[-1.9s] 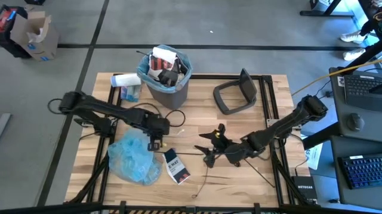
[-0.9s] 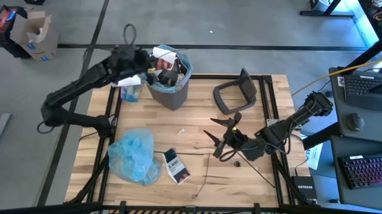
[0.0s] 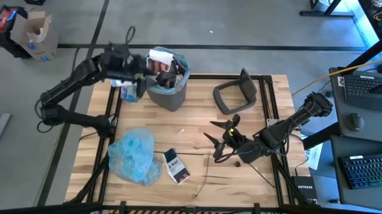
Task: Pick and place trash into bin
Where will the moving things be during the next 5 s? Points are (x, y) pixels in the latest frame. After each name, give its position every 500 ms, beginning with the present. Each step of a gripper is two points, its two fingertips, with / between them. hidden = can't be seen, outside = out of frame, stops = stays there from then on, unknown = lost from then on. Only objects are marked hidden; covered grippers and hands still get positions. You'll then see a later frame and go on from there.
black zip tie: (178, 153) (178, 153) (178, 153) (178, 153) (178, 155) (179, 148) (178, 124) (176, 98) (174, 71) (175, 79) (172, 79)
robot's left gripper: (159, 76)/(160, 84) (157, 132)/(155, 139) (162, 146)/(162, 153) (153, 147)/(153, 154) (154, 147)/(153, 151) (156, 148)/(156, 148) (159, 121)/(159, 121) (150, 67)/(151, 68) (152, 65)/(155, 69) (159, 100)/(159, 109) (161, 139)/(160, 146)
robot's right gripper: (204, 133)/(210, 123) (202, 137)/(207, 127) (202, 137)/(207, 127) (202, 138)/(207, 128) (202, 138)/(207, 128) (202, 138)/(208, 128) (203, 138)/(208, 128) (201, 132)/(206, 122) (200, 134)/(205, 124) (200, 143)/(203, 132) (202, 152)/(206, 145)

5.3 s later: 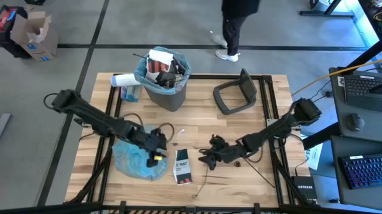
black and white printed label: (183, 167) (185, 166) (186, 165) (187, 157) (182, 115) (170, 59) (166, 76) (164, 80) stops
robot's left gripper: (166, 150)/(166, 156) (175, 157)/(174, 163) (177, 159)/(177, 165) (172, 153)/(171, 159) (154, 118)/(155, 124) (139, 97)/(140, 102) (145, 102)/(146, 106) (153, 108)/(156, 112) (154, 127)/(154, 132) stops
robot's right gripper: (199, 158)/(203, 153) (188, 166)/(193, 162) (183, 167)/(186, 162) (185, 162)/(185, 162) (173, 123)/(173, 123) (169, 54)/(169, 54) (168, 63)/(172, 56) (186, 70)/(189, 57) (184, 129)/(185, 117) (181, 135)/(182, 125) (182, 133)/(182, 132)

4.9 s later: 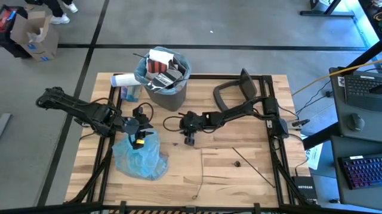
small white scrap: (181, 131) (181, 122) (184, 90) hidden hidden hidden hidden hidden hidden hidden hidden
robot's left gripper: (153, 128)/(153, 133) (150, 125)/(150, 130) (147, 113)/(147, 119) stops
robot's right gripper: (181, 133)/(182, 130) (182, 123)/(182, 123) (183, 75)/(183, 74) (172, 67)/(176, 62) (176, 108)/(178, 98) (176, 141)/(177, 134) (175, 147)/(175, 141) (177, 139)/(177, 138) (163, 97)/(163, 96) (167, 66)/(169, 62) (179, 82)/(184, 71)

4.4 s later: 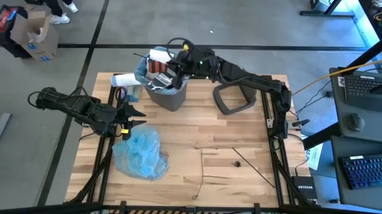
small black lump: (237, 164) (237, 164) (237, 164) (237, 164) hidden hidden hidden hidden (169, 70) hidden hidden
robot's left gripper: (146, 116)/(147, 121) (146, 116)/(147, 121) (146, 116)/(147, 121) (146, 116)/(147, 121) (146, 116)/(147, 121) (146, 116)/(146, 121) (146, 116)/(147, 121) (147, 116)/(147, 121) (147, 116)/(148, 121) (149, 116)/(150, 122) (154, 112)/(154, 117)
robot's right gripper: (166, 65)/(166, 64) (174, 74)/(179, 64) (197, 125)/(199, 115) (224, 156)/(226, 148) (237, 166)/(240, 158) (237, 167)/(238, 164) (218, 164)/(218, 164) (173, 117)/(173, 117) (172, 68)/(172, 67) (173, 75)/(179, 65) (174, 82)/(179, 72)

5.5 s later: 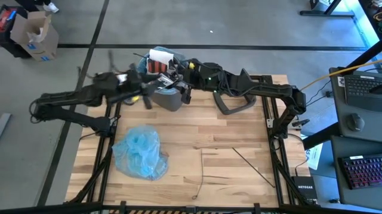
black zip tie: (254, 168) (254, 168) (254, 168) (254, 168) (254, 168) (254, 168) (243, 164) (225, 157) (191, 122) (181, 61) (175, 67)
robot's left gripper: (162, 78)/(164, 83) (166, 66)/(169, 70) (153, 83)/(155, 88) (146, 95)/(147, 99) (147, 97)/(148, 102) (146, 98)/(147, 103) (146, 98)/(147, 103) (146, 98)/(147, 103) (144, 97)/(145, 102) (141, 92)/(142, 97) (141, 93)/(142, 97)
robot's right gripper: (171, 84)/(175, 73) (170, 84)/(174, 72) (179, 97)/(182, 84) (222, 141)/(227, 131) (239, 161)/(245, 153) (241, 159)/(245, 155) (242, 156)/(242, 156) (224, 156)/(224, 156) (188, 120)/(188, 120) (183, 58)/(183, 58) (176, 62)/(176, 62)

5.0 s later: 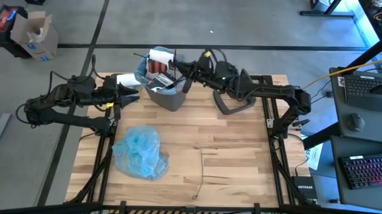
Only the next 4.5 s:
black zip tie: (175, 67) (172, 71) (171, 74) hidden hidden hidden hidden hidden hidden hidden
thin brown string: (201, 175) (201, 175) (201, 175) (201, 175) (201, 175) (199, 175) (203, 175) (215, 166) (203, 141) (169, 87)
robot's right gripper: (176, 62)/(176, 62) (170, 74)/(170, 74) (172, 75)/(176, 68) (188, 111)/(189, 101) (202, 154)/(205, 143) (202, 162)/(206, 156) (202, 159)/(204, 156) (203, 156)/(203, 156) (188, 137)/(188, 137) (162, 84)/(162, 84)

